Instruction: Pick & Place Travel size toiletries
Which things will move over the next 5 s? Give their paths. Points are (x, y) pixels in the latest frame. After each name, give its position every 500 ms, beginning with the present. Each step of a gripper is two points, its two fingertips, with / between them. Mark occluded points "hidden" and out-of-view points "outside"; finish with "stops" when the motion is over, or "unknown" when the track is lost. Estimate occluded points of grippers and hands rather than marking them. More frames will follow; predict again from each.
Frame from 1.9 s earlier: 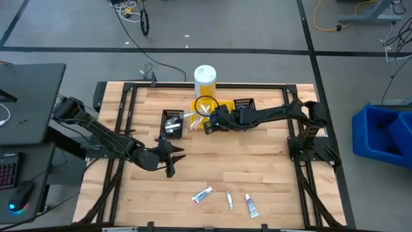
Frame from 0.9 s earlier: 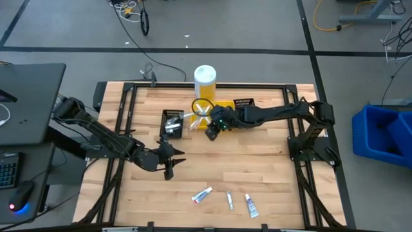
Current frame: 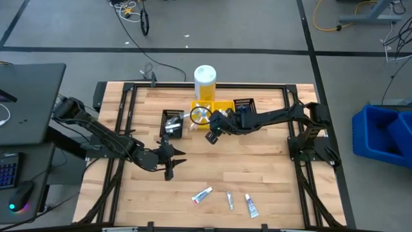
robot's right gripper: (211, 126)/(214, 123) (215, 120)/(217, 118) (212, 124)/(214, 121) (209, 128)/(211, 125) (209, 164)/(210, 157) (209, 187)/(208, 180) (209, 190)/(208, 182) (213, 201)/(212, 191) (208, 198)/(206, 189) stops

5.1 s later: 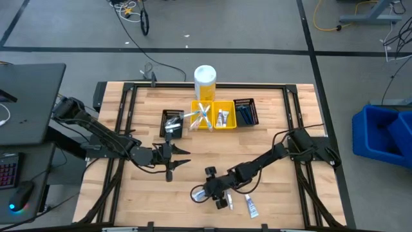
white, blue and red toothpaste tube: (203, 193) (203, 179) (226, 119) (226, 115) (227, 117) stops
robot's left gripper: (190, 153)/(191, 160) (190, 153)/(191, 160) (190, 153)/(191, 160) (190, 153)/(191, 160) (190, 153)/(191, 160) (190, 154)/(190, 160) (190, 153)/(191, 160) (190, 153)/(191, 160) (190, 153)/(191, 160) (190, 155)/(190, 162) (190, 163)/(189, 170)
robot's right gripper: (206, 196)/(204, 190) (205, 180)/(205, 176) (228, 123)/(230, 120) (229, 118)/(232, 116) (226, 118)/(230, 114) (222, 133)/(226, 126) (224, 160)/(227, 151) (233, 186)/(234, 177) (231, 199)/(233, 191) (227, 196)/(230, 189) (228, 197)/(229, 190)

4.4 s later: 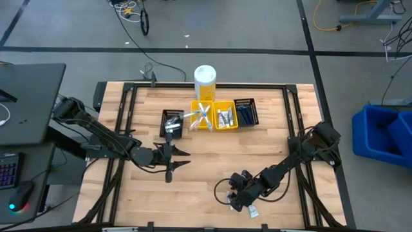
slim silver-white tube: (230, 200) (232, 200) (234, 200) (236, 200) (236, 200) (236, 199) (234, 196) (231, 193) (227, 191) (222, 187) (210, 176)
robot's left gripper: (190, 155)/(190, 161) (191, 164)/(189, 170) (190, 163)/(189, 170) (190, 163)/(189, 170) (190, 163)/(189, 170) (190, 165)/(188, 172) (190, 165)/(188, 172) (190, 166)/(188, 172) (181, 172)/(177, 178) (185, 164)/(184, 169) (186, 161)/(186, 167)
robot's right gripper: (228, 196)/(232, 189) (227, 197)/(229, 190) (231, 198)/(229, 189) (242, 195)/(235, 189) (240, 196)/(230, 193) (238, 200)/(231, 199) (233, 196)/(230, 194) (231, 193)/(228, 190) (230, 191)/(228, 189) (221, 187)/(220, 184) (209, 176)/(208, 173)

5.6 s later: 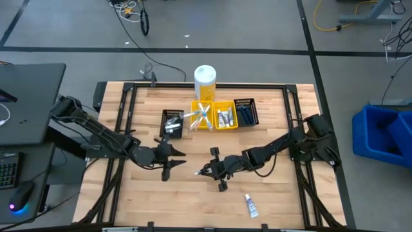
slim silver-white tube: (203, 172) (202, 168) (200, 166) (199, 160) (197, 154) (195, 148) (193, 144) (191, 142) (185, 133) (180, 125) (177, 123)
robot's left gripper: (186, 155)/(186, 161) (185, 150)/(186, 159) (185, 149)/(186, 158) (185, 149)/(186, 157) (184, 145)/(188, 151) (185, 143)/(189, 147) (186, 142)/(189, 144) (187, 142)/(188, 143) (183, 136)/(184, 137) (169, 125)/(171, 125) (169, 122)/(170, 123)
robot's right gripper: (202, 173)/(201, 170) (201, 170)/(200, 167) (199, 168)/(198, 165) (196, 165)/(195, 162) (196, 156)/(196, 153) (192, 147)/(192, 145) (191, 145)/(191, 142) (191, 144)/(191, 141) (192, 148)/(192, 140) (198, 153)/(199, 143) (198, 153)/(199, 143)

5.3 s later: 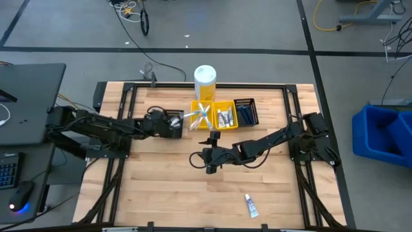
white and purple toothpaste tube: (252, 206) (252, 206) (252, 206) (252, 206) (252, 206) (252, 206) (252, 206) (252, 206) (252, 206) (250, 201) (240, 172)
robot's left gripper: (168, 120)/(172, 122) (173, 122)/(177, 124) (184, 128)/(187, 132) (186, 145)/(187, 151) (183, 152)/(184, 158) (183, 150)/(185, 156) stops
robot's right gripper: (198, 153)/(200, 143) (200, 156)/(200, 146) (204, 159)/(206, 149) (212, 173)/(214, 164) (232, 200)/(235, 191) (241, 203)/(248, 196) (246, 202)/(254, 197) (244, 201)/(253, 196) (245, 202)/(252, 197) (247, 201)/(252, 198) (241, 201)/(244, 199)

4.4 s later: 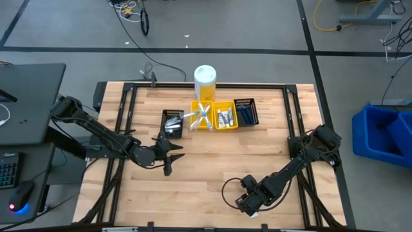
white and purple toothpaste tube: (252, 206) (242, 178) (233, 150) (223, 121) (225, 116) stops
robot's left gripper: (183, 148)/(185, 154) (183, 148)/(185, 154) (183, 148)/(185, 154) (183, 148)/(185, 154) (183, 147)/(185, 154) (183, 147)/(185, 154) (180, 140)/(182, 147) (163, 127)/(163, 135) (157, 120)/(158, 127) (156, 123)/(156, 129) (161, 126)/(162, 133)
robot's right gripper: (247, 201)/(252, 197) (244, 201)/(247, 199) (219, 169)/(221, 166) (213, 132)/(215, 130) (220, 109)/(223, 107) (219, 112)/(224, 108) (218, 106)/(224, 99) (227, 112)/(230, 104) (241, 115)/(243, 111) (255, 119)/(255, 118) (257, 125)/(257, 125)

